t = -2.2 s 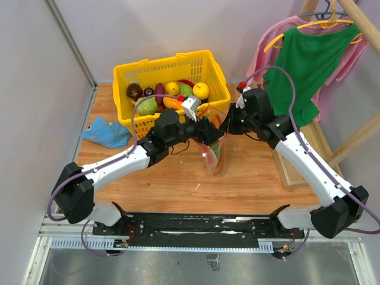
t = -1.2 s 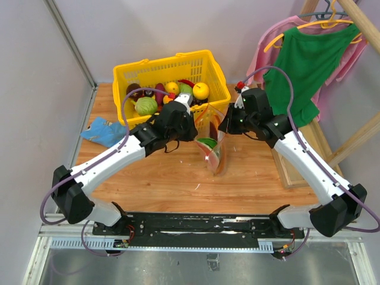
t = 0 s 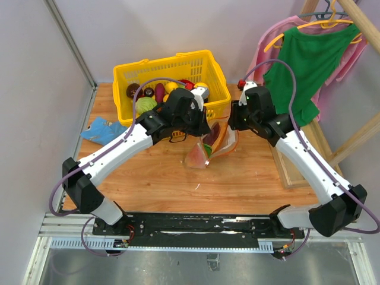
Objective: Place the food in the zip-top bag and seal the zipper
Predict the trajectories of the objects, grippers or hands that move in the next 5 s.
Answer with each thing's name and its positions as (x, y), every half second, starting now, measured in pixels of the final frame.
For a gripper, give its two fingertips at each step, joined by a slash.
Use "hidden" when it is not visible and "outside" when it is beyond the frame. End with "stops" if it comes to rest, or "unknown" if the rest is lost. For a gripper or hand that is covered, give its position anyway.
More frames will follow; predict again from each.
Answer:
watermelon slice: (198, 156) (206, 153) (207, 153) (206, 152) (205, 152) (204, 152) (203, 153) stops
orange and maroon food slice: (216, 137) (223, 142) (224, 143) (224, 142) (224, 142) (222, 143) (221, 144) (220, 144) stops
robot's left gripper: (211, 131)/(211, 131) (206, 132)/(209, 133) (205, 128)/(205, 128) (203, 123)/(213, 126) (172, 96)/(191, 99) (160, 89)/(177, 89) (161, 99)/(177, 99) (166, 98)/(178, 98) (165, 101)/(181, 101) (168, 98)/(179, 99) (168, 86)/(171, 86)
robot's right gripper: (229, 121)/(235, 121) (236, 119)/(236, 119) (243, 120)/(243, 120) (240, 121)/(240, 121) (237, 120)/(238, 120) (236, 121)/(237, 121) (235, 123)/(236, 123) (234, 123)/(235, 123) stops

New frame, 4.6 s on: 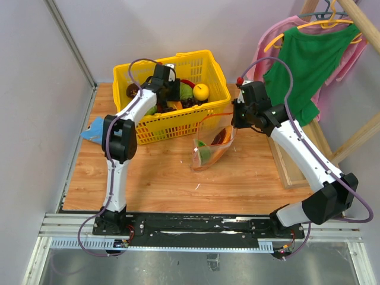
yellow pear: hidden (171, 90) (171, 90) (171, 90) (173, 86) (173, 88) (172, 91) (172, 90) (172, 84) hidden (193, 91)
robot's left gripper: (167, 98)/(178, 98) (167, 83)/(171, 84) (160, 92)/(175, 92) (163, 90)/(180, 90) (168, 91)/(176, 91) (164, 84)/(179, 85) (164, 76)/(181, 79) (168, 81)/(181, 83) (168, 76)/(180, 78) (169, 66)/(183, 70) (190, 83)/(203, 92)

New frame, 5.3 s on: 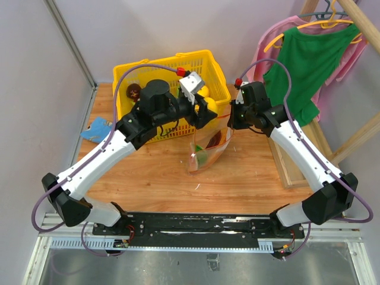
yellow pear: (208, 107) (216, 120) hidden (206, 148) stops
robot's left gripper: (206, 101)/(217, 114) (214, 114)/(224, 127) (209, 120)/(221, 131) (206, 123)/(218, 134) (205, 123)/(219, 135) (184, 101)/(202, 109) (145, 87)/(166, 89) (130, 85)/(149, 85) (127, 89)/(144, 90) (130, 90)/(145, 90) (138, 74)/(156, 75)

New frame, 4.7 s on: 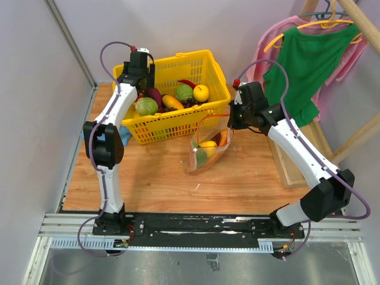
dark red apple: hidden hidden (186, 93) (211, 115) (216, 121) (216, 124) (216, 128) (215, 131) (215, 134) (216, 136) (217, 137)
robot's left gripper: (131, 82)/(148, 83) (150, 75)/(167, 77) (182, 85)/(198, 92) (206, 111)/(218, 125) (212, 123)/(223, 136) (208, 122)/(221, 134) (206, 122)/(222, 135) (196, 116)/(213, 128) (193, 129)/(200, 133) (200, 130)/(200, 130) (202, 133)/(202, 133)
robot's right gripper: (228, 125)/(229, 125) (228, 125)/(229, 125) (228, 125)/(228, 125) (227, 125)/(227, 125) (225, 126)/(226, 126) (225, 126)/(225, 126) (224, 126)/(225, 126) (224, 125)/(224, 125) (223, 126)/(224, 126) (236, 124)/(237, 124) (233, 123)/(236, 123)

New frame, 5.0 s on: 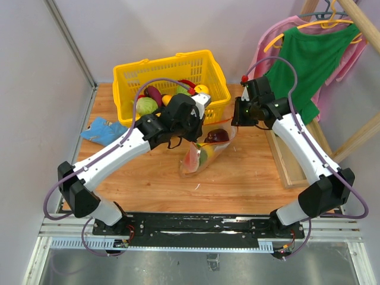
clear zip-top bag with orange zipper: (208, 145) (207, 146) (207, 146) (212, 144) (218, 141) (216, 142) (215, 143) (213, 144) (212, 145) (215, 143) (216, 143)
yellow pear: (205, 151) (204, 151) (204, 151) (210, 150) (217, 150) (214, 150) (212, 149) (210, 150) (206, 153) (216, 153) (217, 153)
watermelon slice: (193, 159) (191, 157) (191, 156) (199, 157) (209, 159) (208, 162) (207, 163) (204, 164) (201, 165) (207, 163) (208, 163)
orange and maroon food slice: (211, 151) hidden hidden hidden (222, 154) (219, 153) (218, 149) hidden hidden (219, 147) (220, 148)
robot's left gripper: (202, 134)/(202, 134) (203, 134)/(203, 134) (205, 132)/(205, 132) (205, 131)/(205, 131) (204, 134)/(204, 134) (199, 127)/(209, 130) (205, 128)/(205, 128) (207, 129)/(207, 129) (207, 129)/(207, 129) (203, 126)/(203, 126) (202, 126)/(206, 127)
robot's right gripper: (232, 123)/(237, 124) (228, 135)/(237, 135) (227, 143)/(238, 144) (230, 139)/(231, 139) (232, 129)/(233, 129) (229, 129)/(229, 129) (237, 125)/(239, 125) (229, 134)/(236, 133) (226, 133)/(233, 133) (235, 133)/(236, 132) (234, 133)/(235, 133)

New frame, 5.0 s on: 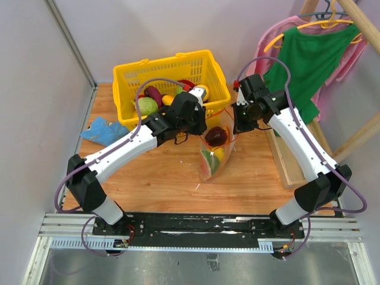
purple sweet potato: (153, 96) (153, 96) (153, 96) (154, 97) (155, 99) hidden (159, 101) stops
robot's left gripper: (202, 126)/(206, 127) (193, 112)/(205, 115) (165, 88)/(181, 88) (163, 91)/(179, 89) (164, 102)/(179, 100) (169, 103)/(181, 101) (168, 92)/(179, 91) (169, 83)/(173, 82) (155, 87)/(171, 85) (149, 96)/(165, 94) (156, 94)/(163, 93)

